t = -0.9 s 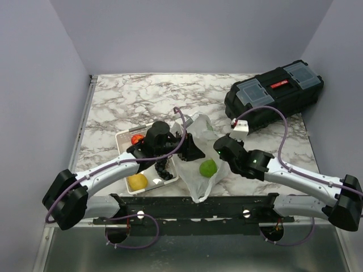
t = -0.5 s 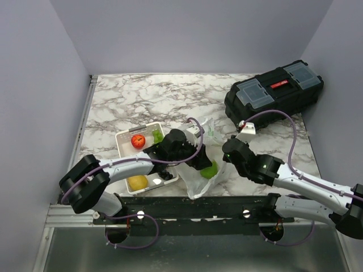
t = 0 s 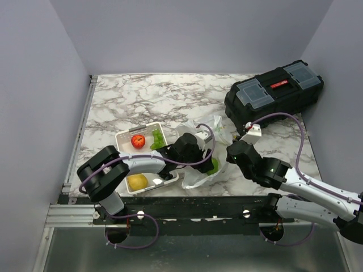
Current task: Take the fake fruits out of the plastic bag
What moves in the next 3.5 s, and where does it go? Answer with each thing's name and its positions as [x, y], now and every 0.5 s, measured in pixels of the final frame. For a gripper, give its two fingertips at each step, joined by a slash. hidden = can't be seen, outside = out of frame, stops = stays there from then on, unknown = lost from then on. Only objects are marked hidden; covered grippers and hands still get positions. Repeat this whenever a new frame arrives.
round green fruit: [210, 166] [201, 160] [193, 154] [171, 153] [144, 161] [135, 166] stops
translucent white plastic bag: [204, 152] [203, 147] [202, 141] [197, 133] [193, 126] stops
robot's left gripper: [204, 160]/[213, 167] [210, 154]/[213, 156] [203, 153]/[206, 156] [157, 145]/[162, 146] [139, 150]/[153, 146] [129, 132]/[148, 131] [116, 125]/[137, 127] [111, 124]/[132, 127]
robot's right gripper: [228, 147]/[228, 147] [229, 150]/[229, 150] [230, 149]/[230, 149] [218, 132]/[218, 132] [207, 126]/[223, 125] [223, 120]/[245, 119] [239, 119]/[261, 120] [248, 119]/[270, 120]

